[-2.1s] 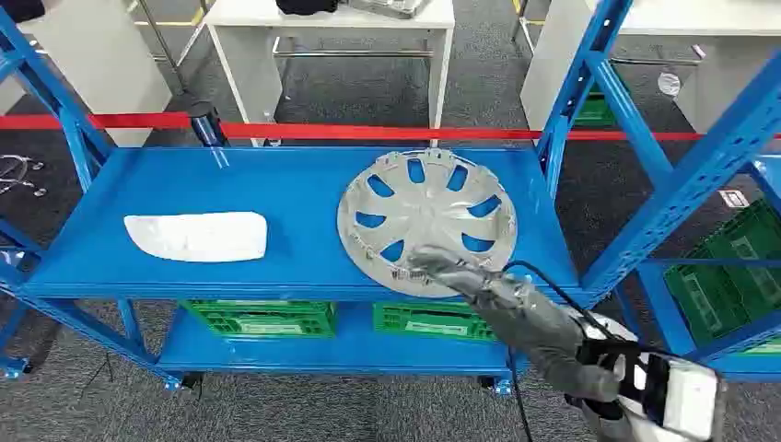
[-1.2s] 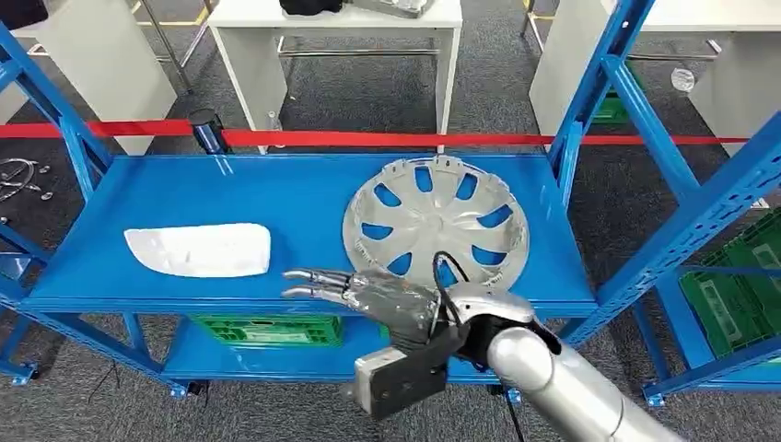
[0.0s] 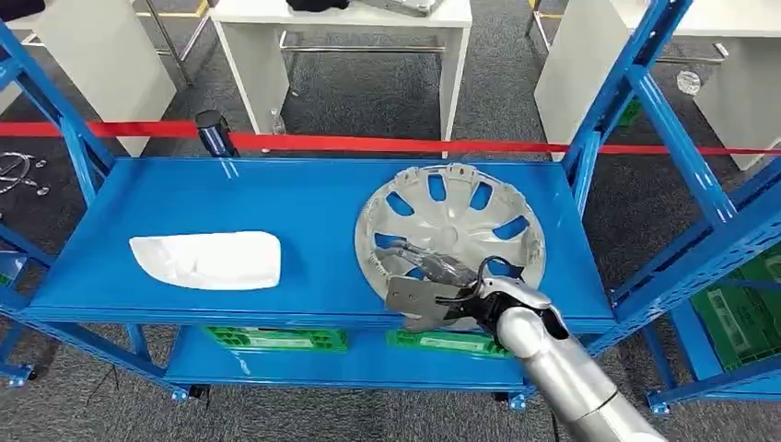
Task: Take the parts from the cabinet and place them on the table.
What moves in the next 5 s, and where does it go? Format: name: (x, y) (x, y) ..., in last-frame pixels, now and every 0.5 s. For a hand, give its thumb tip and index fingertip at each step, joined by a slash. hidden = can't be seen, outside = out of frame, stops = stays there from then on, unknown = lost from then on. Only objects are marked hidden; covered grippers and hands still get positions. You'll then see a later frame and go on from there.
grey plastic hubcap: (449, 243) (447, 246) (441, 248) (447, 250) (443, 252) (427, 247) (322, 217) (275, 228) (250, 243) (240, 262) (238, 270)
right robot hand: (398, 291)/(373, 250) (410, 303)/(389, 261) (418, 317)/(410, 281) (429, 326)/(414, 296) (432, 327)/(420, 301) (432, 317)/(421, 290) (429, 287)/(419, 254) (470, 342)/(455, 295) (487, 380)/(467, 322) (488, 407)/(462, 338) (500, 420)/(468, 347)

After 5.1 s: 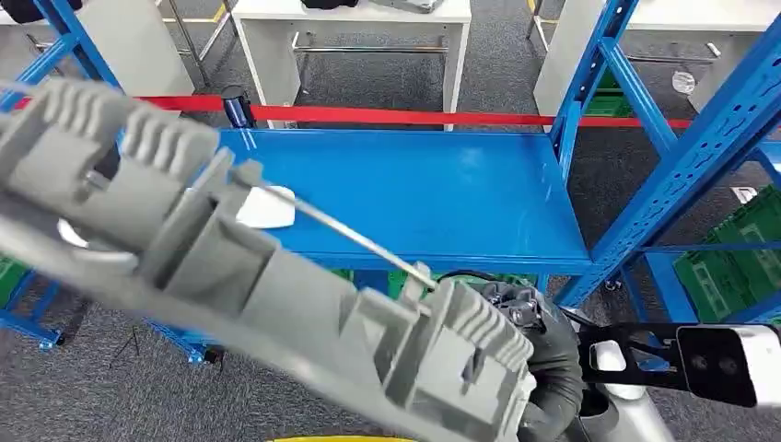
grey plastic hubcap: (238, 271) (236, 322) (245, 315) (264, 285) (254, 293) (211, 328) (201, 339) (201, 344) (201, 348) (245, 307) (289, 259)
right robot hand: (503, 421)/(470, 348) (516, 437)/(470, 376) (530, 437)/(481, 379) (539, 436)/(490, 379) (528, 437)/(479, 380) (530, 439)/(491, 400) (533, 440)/(497, 407) (535, 440)/(500, 410) (537, 440)/(503, 413) (543, 437)/(509, 387) (550, 434)/(516, 365)

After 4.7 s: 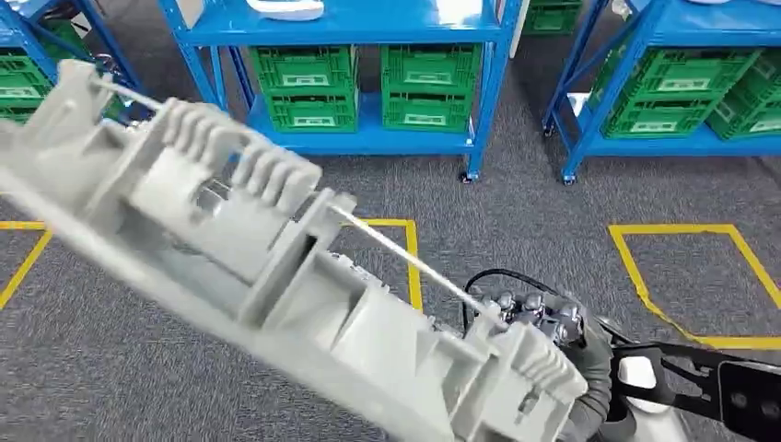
grey plastic hubcap: (275, 271) (299, 250) (326, 239) (346, 231) (339, 240) (331, 249) (297, 271) (267, 288) (246, 314) (227, 339) (214, 357)
right robot hand: (547, 436)/(512, 372) (552, 432)/(519, 360) (545, 409)/(523, 347) (542, 395)/(528, 340) (556, 415)/(535, 360) (571, 434)/(542, 381) (567, 438)/(537, 385) (555, 438)/(527, 385) (545, 438)/(518, 390) (540, 439)/(512, 393) (537, 440)/(510, 391)

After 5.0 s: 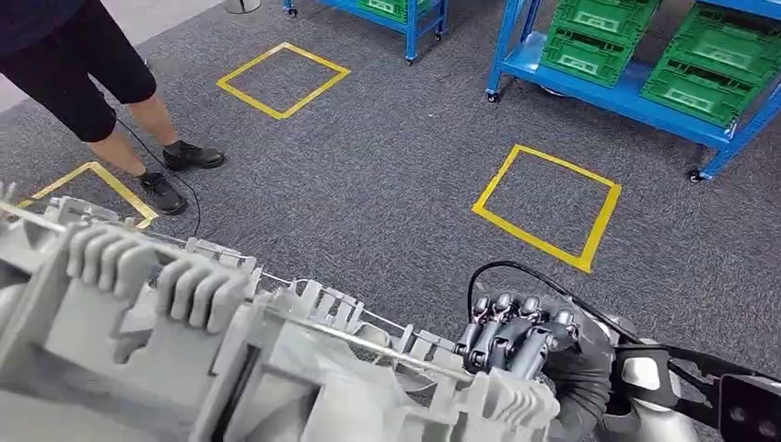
grey plastic hubcap: (214, 357) (223, 338) (213, 370) (209, 359) (207, 363) (203, 355) (206, 361) (212, 351) (214, 355) (209, 359) (207, 362)
right robot hand: (537, 440)/(510, 391) (527, 440)/(500, 398) (524, 439)/(495, 403) (509, 435)/(481, 393) (501, 433)/(474, 388) (495, 434)/(466, 392) (501, 433)/(472, 383) (506, 431)/(477, 379) (511, 433)/(484, 383) (509, 434)/(480, 390) (509, 435)/(482, 392)

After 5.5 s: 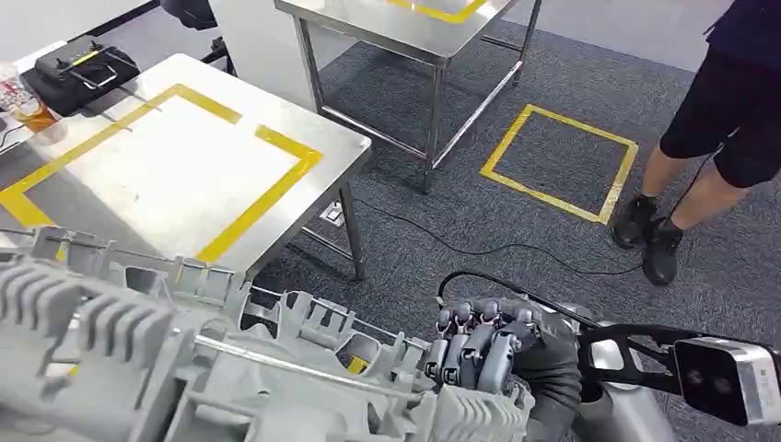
grey plastic hubcap: (207, 364) (232, 342) (250, 308) (244, 304) (238, 300) (259, 281) (256, 275) (249, 270) (241, 265) (360, 246) (478, 211)
right robot hand: (510, 435)/(486, 393) (506, 430)/(483, 374) (491, 393)/(461, 344) (477, 385)/(444, 340) (464, 376)/(427, 336) (476, 366)/(444, 327) (471, 360)/(439, 324) (455, 356)/(423, 317) (438, 351)/(407, 311) (450, 290)/(425, 260) (476, 236)/(459, 213)

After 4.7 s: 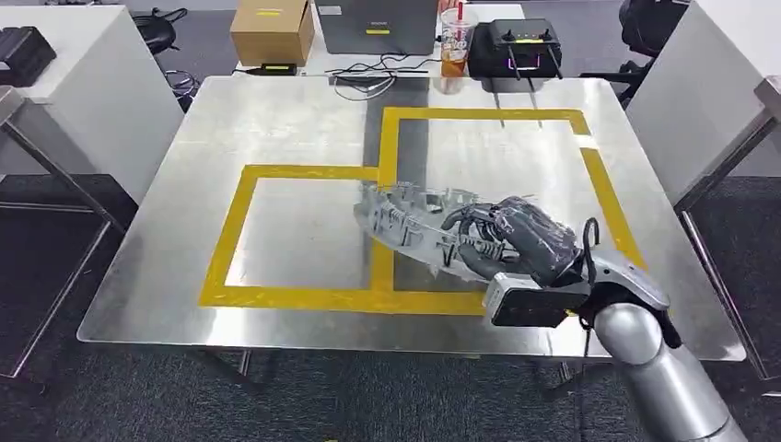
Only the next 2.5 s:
grey plastic hubcap: (442, 234) (503, 195) (522, 194) (537, 203) stops
right robot hand: (461, 250)/(442, 227) (486, 227)/(470, 204) (500, 232)/(486, 210) (499, 233)/(483, 208) (494, 220)/(482, 164) (495, 201)/(489, 127)

